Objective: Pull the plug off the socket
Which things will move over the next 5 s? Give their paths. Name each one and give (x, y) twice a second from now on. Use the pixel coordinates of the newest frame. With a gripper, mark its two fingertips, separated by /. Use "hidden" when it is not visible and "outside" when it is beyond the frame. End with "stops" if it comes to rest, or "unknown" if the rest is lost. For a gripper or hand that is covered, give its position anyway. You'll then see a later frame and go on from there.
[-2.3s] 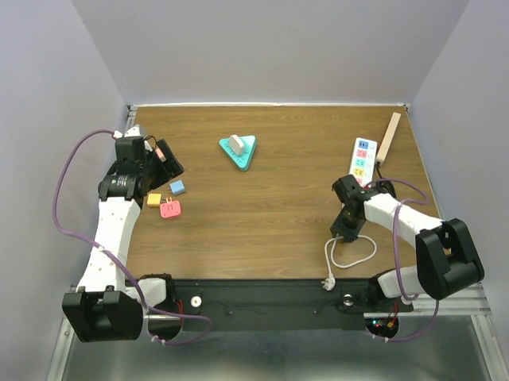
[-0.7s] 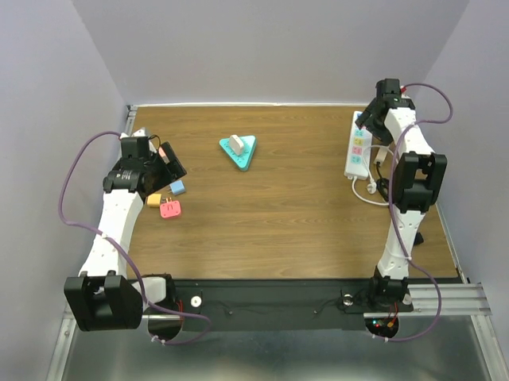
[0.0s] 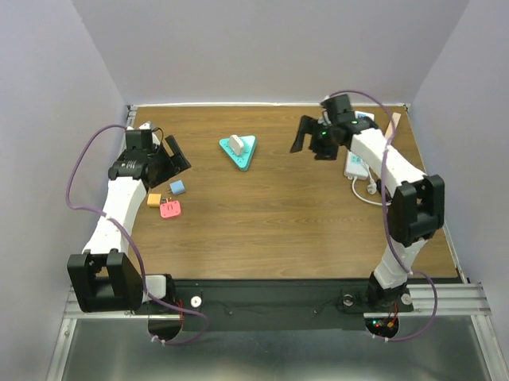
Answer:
teal triangular socket: (239, 151) (239, 151) (239, 151) (241, 152) (246, 156) (257, 188) (264, 195) (271, 203) (274, 206) (277, 206) (280, 207)
white square plug adapter: (236, 144) (236, 144) (236, 144) (236, 146) (237, 151) (248, 183) (255, 190) (262, 197) (258, 180) (219, 173) (183, 189)
robot's left gripper: (168, 177)/(189, 165) (204, 145)/(225, 135) (228, 144)/(248, 134) (228, 148)/(245, 140) (237, 150)/(240, 149) (255, 189)/(259, 189) (266, 196)/(270, 196) (268, 199)/(272, 199) (273, 169)/(277, 169) (196, 165)/(200, 164) (174, 181)/(178, 180)
robot's right gripper: (293, 150)/(315, 157) (266, 157)/(287, 159) (271, 182)/(294, 183) (271, 181)/(293, 182) (270, 180)/(292, 182) (270, 182)/(270, 182) (273, 208)/(273, 208) (274, 205)/(274, 205) (271, 203)/(271, 203) (274, 204)/(274, 204) (278, 199)/(278, 199)

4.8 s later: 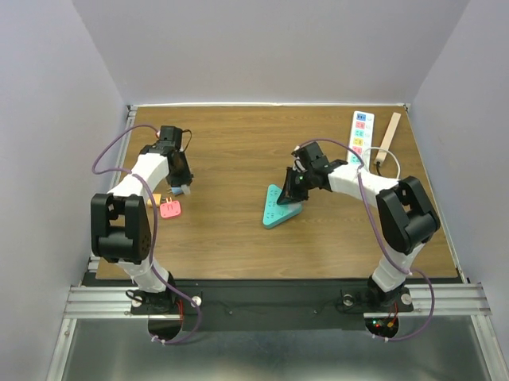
teal triangular socket: (280, 207) (280, 207) (280, 207) (280, 207) (280, 207) (280, 207) (280, 207) (272, 200) (301, 180) (333, 158) (346, 152)
white square plug adapter: (185, 187) (181, 191) (178, 194) stops
robot's left gripper: (183, 185)/(187, 183) (164, 185)/(180, 178) (160, 189)/(183, 179) (156, 167)/(180, 156) (165, 160)/(188, 151) (167, 171)/(190, 162) (168, 180)/(191, 171) (167, 184)/(190, 175) (167, 184)/(190, 175) (170, 183)/(192, 174) (179, 187)/(200, 179)
robot's right gripper: (277, 203)/(277, 203) (274, 193)/(284, 196) (276, 188)/(295, 193) (286, 193)/(307, 200) (296, 188)/(316, 194) (304, 206)/(323, 217) (297, 209)/(313, 225) (286, 199)/(290, 204) (311, 178)/(315, 183) (356, 144)/(360, 150) (359, 134)/(372, 153)

